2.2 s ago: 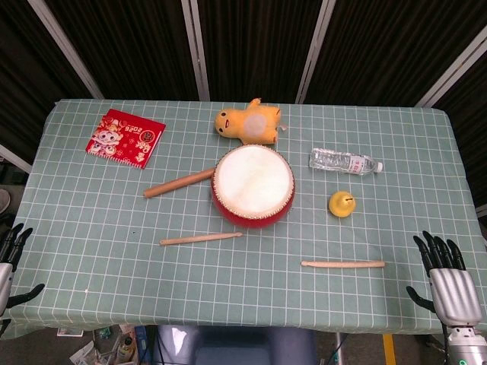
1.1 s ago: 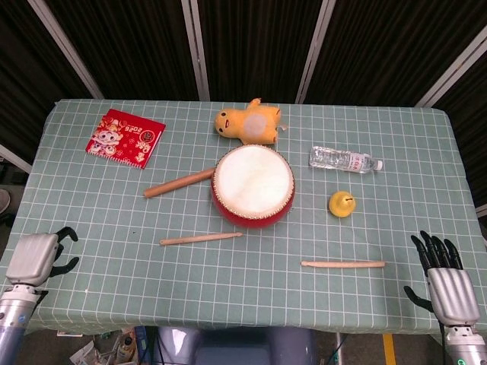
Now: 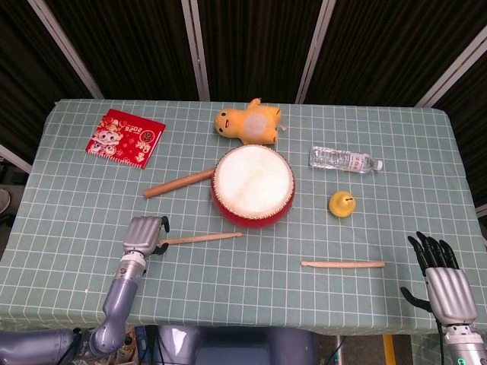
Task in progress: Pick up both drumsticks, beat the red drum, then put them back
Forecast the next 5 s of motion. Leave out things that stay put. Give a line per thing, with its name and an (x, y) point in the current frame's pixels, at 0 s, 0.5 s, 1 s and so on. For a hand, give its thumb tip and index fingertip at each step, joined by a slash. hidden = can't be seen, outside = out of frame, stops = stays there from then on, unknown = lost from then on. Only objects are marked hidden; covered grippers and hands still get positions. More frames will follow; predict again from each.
light wooden drumstick: (201, 239) (200, 239) (193, 233) (176, 216) (167, 214) (165, 217) (167, 219) (170, 219) (178, 212) (200, 187) (203, 170)
light wooden drumstick: (343, 265) (343, 265) (343, 265) (343, 265) (343, 265) (343, 265) (344, 263) (342, 258) (334, 245) (339, 240) (343, 238)
left robot hand: (167, 244)/(167, 231) (176, 243)/(176, 234) (167, 236)/(167, 229) (145, 221)/(146, 213) (134, 219)/(134, 211) (133, 222)/(133, 214) (134, 223)/(135, 215) (136, 223)/(136, 215) (144, 215)/(145, 207) (166, 188)/(166, 180) (173, 171)/(174, 164)
right robot hand: (402, 287)/(409, 236) (401, 288)/(408, 237) (401, 287)/(408, 238) (390, 283)/(394, 246) (366, 277)/(368, 259) (357, 268)/(361, 256) (362, 268)/(365, 258) (366, 264)/(368, 256) (362, 254)/(363, 246) (367, 251)/(368, 243) (371, 249)/(372, 241)

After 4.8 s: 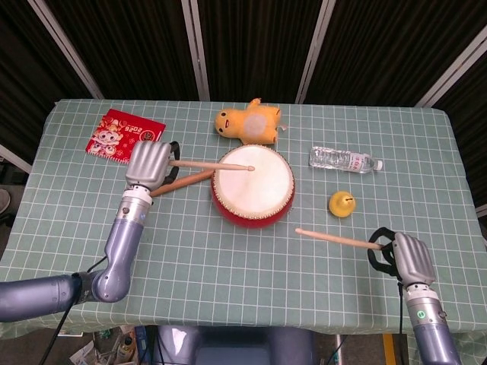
light wooden drumstick: (209, 165) (191, 179) (208, 134) (199, 128) (194, 133) (215, 142) (217, 166) (213, 145) (200, 111) (183, 120) (186, 163)
light wooden drumstick: (341, 240) (348, 234) (333, 195) (311, 185) (316, 190) (332, 182) (345, 179) (337, 172) (309, 169) (307, 191) (315, 210)
left robot hand: (177, 167)/(177, 159) (165, 181)/(166, 173) (174, 135)/(174, 128) (163, 129)/(164, 121) (158, 134)/(159, 125) (180, 142)/(181, 134) (187, 164)/(188, 156) (180, 144)/(181, 136) (163, 114)/(163, 106) (147, 122)/(147, 114) (150, 164)/(151, 155)
right robot hand: (370, 250)/(370, 243) (375, 246)/(376, 238) (364, 204)/(365, 196) (342, 190)/(343, 182) (341, 193)/(342, 185) (361, 190)/(363, 182) (377, 190)/(379, 182) (370, 183)/(372, 175) (340, 179)/(342, 171) (333, 196)/(334, 188) (347, 213)/(347, 205)

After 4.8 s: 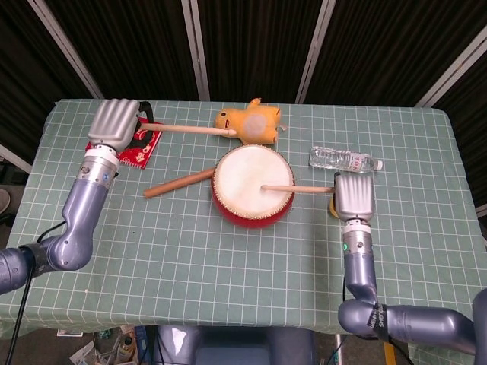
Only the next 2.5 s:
light wooden drumstick: (187, 129) (184, 202) (199, 240) (189, 243) stops
light wooden drumstick: (303, 189) (328, 233) (336, 253) (334, 260) (334, 255) (334, 252)
left robot hand: (151, 131)/(151, 122) (150, 202)/(151, 193) (168, 239)/(169, 232) (159, 247)/(162, 225) (152, 249)/(158, 210) (99, 258)/(96, 205)
right robot hand: (335, 194)/(336, 186) (360, 235)/(360, 227) (365, 259)/(366, 251) (365, 268)/(363, 253) (369, 270)/(368, 233) (400, 272)/(412, 221)

